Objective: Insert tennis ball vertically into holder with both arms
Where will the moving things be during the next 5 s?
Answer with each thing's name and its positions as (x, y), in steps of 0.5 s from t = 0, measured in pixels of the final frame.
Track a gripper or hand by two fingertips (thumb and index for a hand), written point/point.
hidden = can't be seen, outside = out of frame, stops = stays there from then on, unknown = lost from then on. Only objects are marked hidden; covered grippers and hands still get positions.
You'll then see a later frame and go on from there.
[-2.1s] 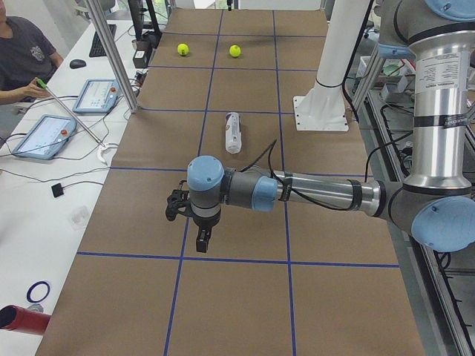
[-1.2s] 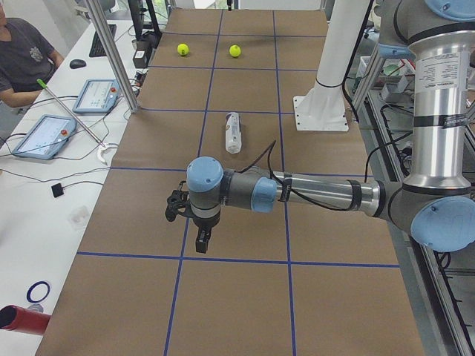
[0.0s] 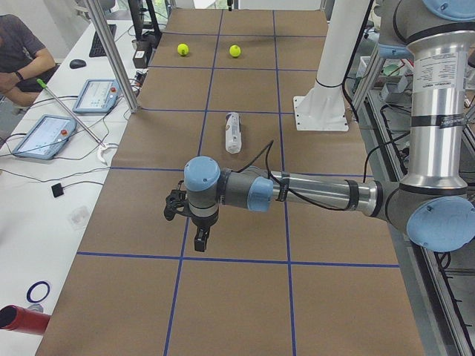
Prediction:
human hand on the right: (1, 76)/(1, 88) (24, 86)/(23, 93) outside outside outside outside outside outside outside outside outside
robot's left gripper: (203, 247)/(210, 222) (198, 243)/(206, 218) (201, 230)/(208, 209) (195, 209)/(203, 194) (188, 166)/(198, 155) (194, 125)/(211, 115) (210, 109)/(228, 104) (219, 104)/(237, 103) (220, 103)/(238, 104) (222, 107)/(239, 109) (225, 111)/(242, 113)

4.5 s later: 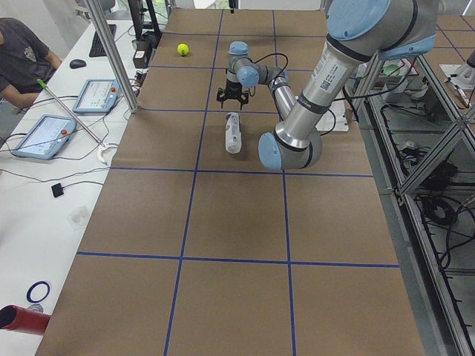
clear tennis ball can: (233, 133) (233, 133) (233, 133) (233, 133) (233, 133) (233, 132) (232, 130) (228, 120) (223, 106) (217, 92) (216, 85)
robot's left gripper: (222, 108)/(240, 110) (225, 111)/(242, 113) (226, 113)/(242, 115) (225, 116)/(242, 118) (225, 119)/(241, 120) (224, 121)/(241, 122) (225, 121)/(239, 122) (221, 108)/(234, 109) (213, 83)/(226, 84) (204, 68)/(217, 67) (202, 64)/(214, 61)

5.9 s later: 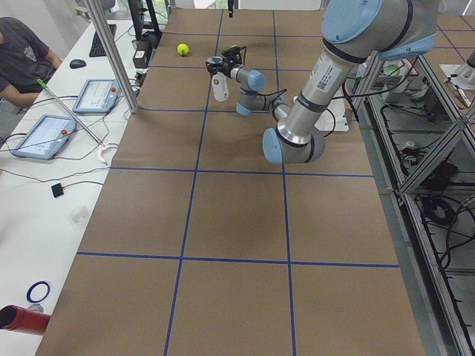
clear tennis ball can: (218, 79) (217, 79) (216, 79) (215, 79) (215, 79) (216, 81) (217, 84) (218, 86) (218, 87) stops
yellow tennis ball: (235, 51) (235, 51) (235, 51) (235, 51) (234, 51) (227, 48) (221, 45) (217, 44) (215, 44) stops
robot's left gripper: (206, 62)/(218, 58) (205, 63)/(216, 58) (205, 63)/(216, 58) (205, 63)/(216, 58) (205, 63)/(216, 58) (205, 65)/(216, 61) (206, 70)/(217, 65) (207, 71)/(218, 66) (208, 72)/(219, 67) (209, 74)/(220, 69) (210, 78)/(221, 73)
robot's right gripper: (233, 22)/(234, 17) (239, 36)/(238, 30) (239, 48)/(239, 41) (238, 56)/(237, 48) (235, 58)/(235, 53) (231, 57)/(231, 52) (223, 54)/(223, 49) (218, 51)/(220, 46) (215, 50)/(219, 46) (212, 50)/(217, 47) (210, 51)/(215, 48)

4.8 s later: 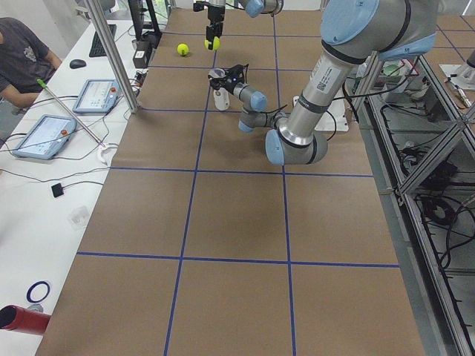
yellow tennis ball: (212, 44) (212, 45) (212, 46) (215, 53) (216, 58) (216, 63) (218, 71) (222, 91) (225, 105) stops
robot's right gripper: (211, 50)/(216, 48) (210, 53)/(215, 50) (210, 54)/(216, 51) (213, 58)/(218, 55) (215, 66)/(220, 62) (215, 70)/(220, 66) (215, 74)/(220, 70) (216, 77)/(221, 72) (215, 76)/(222, 70) (207, 64)/(214, 58) (200, 48)/(206, 42)

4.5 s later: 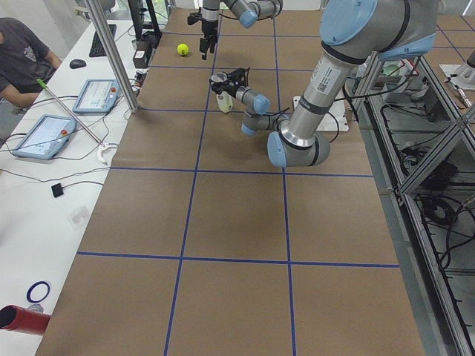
yellow tennis ball: (183, 50) (183, 50) (183, 50) (183, 50) (183, 50) (183, 50) (183, 50) (183, 50) (182, 49) (186, 46) (191, 42)
robot's right gripper: (206, 63)/(213, 57) (199, 47)/(205, 41) (193, 35)/(199, 28) (183, 37)/(190, 30) (182, 44)/(188, 37) (182, 50)/(188, 42) (183, 52)/(188, 45) (182, 54)/(187, 47) (181, 54)/(185, 48) (181, 50)/(185, 46) (189, 45)/(195, 42)

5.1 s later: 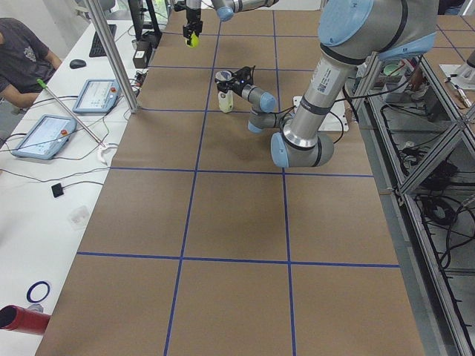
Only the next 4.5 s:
yellow tennis ball: (192, 41) (211, 52) (220, 59) (224, 64) (226, 72) (226, 83) (226, 94) stops
robot's left gripper: (216, 79)/(228, 72) (216, 79)/(228, 72) (216, 79)/(228, 72) (216, 79)/(228, 72) (216, 79)/(228, 72) (216, 79)/(228, 72) (216, 79)/(228, 73) (216, 77)/(229, 70) (216, 87)/(230, 79) (192, 117)/(205, 107)
robot's right gripper: (192, 46)/(199, 43) (213, 58)/(221, 56) (220, 65)/(227, 63) (222, 70)/(230, 68) (222, 72)/(230, 69) (221, 73)/(228, 70) (219, 72)/(230, 68) (214, 61)/(225, 59) (209, 50)/(220, 47) (210, 40)/(217, 35)

